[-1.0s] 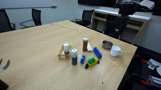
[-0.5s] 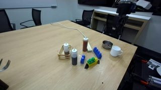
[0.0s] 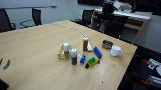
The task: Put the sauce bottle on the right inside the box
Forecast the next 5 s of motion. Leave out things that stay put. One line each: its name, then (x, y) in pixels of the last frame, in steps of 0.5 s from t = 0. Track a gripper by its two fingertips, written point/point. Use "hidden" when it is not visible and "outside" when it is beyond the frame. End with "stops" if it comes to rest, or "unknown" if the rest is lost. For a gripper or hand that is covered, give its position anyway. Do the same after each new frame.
red sauce squeeze bottle: (85, 45) (85, 45) (85, 45) (85, 45) (85, 45) (85, 45) (85, 45) (85, 45) (85, 45) (86, 44) (82, 39)
gripper: (105, 28)/(98, 29) (102, 28)/(95, 30) (101, 30)/(93, 31) (93, 33)/(85, 34) (89, 36)/(82, 38) (88, 38)/(81, 40) (89, 39)/(81, 41) (90, 39)/(82, 41) (89, 42)/(84, 43) (88, 42)/(84, 43) (85, 36)/(81, 37)

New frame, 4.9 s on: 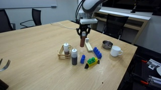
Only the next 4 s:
red sauce squeeze bottle: (83, 40) (77, 31) (73, 32) (70, 35) (70, 40) (69, 42) (70, 44) (70, 46) (69, 47)
gripper: (86, 38)/(81, 38) (80, 28)/(75, 29) (75, 30)/(71, 31) (73, 33)/(69, 34) (73, 39)/(69, 40) (72, 39)/(68, 41) (72, 42)/(68, 44) (73, 43)/(69, 46) (73, 40)/(66, 43)

